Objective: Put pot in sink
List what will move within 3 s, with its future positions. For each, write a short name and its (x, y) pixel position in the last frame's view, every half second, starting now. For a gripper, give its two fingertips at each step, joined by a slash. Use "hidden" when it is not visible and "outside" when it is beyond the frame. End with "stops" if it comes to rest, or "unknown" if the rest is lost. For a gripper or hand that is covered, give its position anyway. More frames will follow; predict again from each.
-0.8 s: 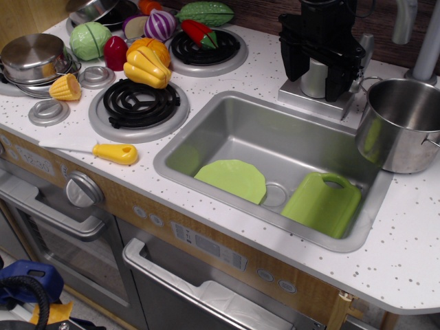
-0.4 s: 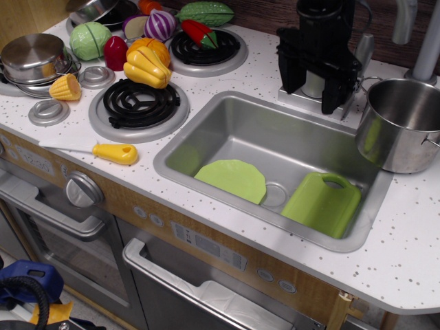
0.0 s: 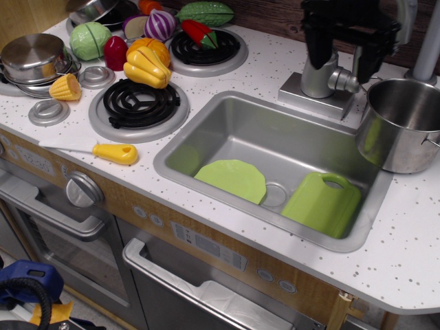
stainless steel pot: (403, 124) (403, 124) (397, 127) (381, 135) (365, 142) (312, 141) (302, 151)
black robot gripper: (318, 68)/(362, 82) (333, 93)/(381, 104) (338, 112)/(383, 120) (328, 122)/(358, 127) (318, 131)/(333, 134) (271, 123)/(283, 129) (265, 131)/(276, 138)

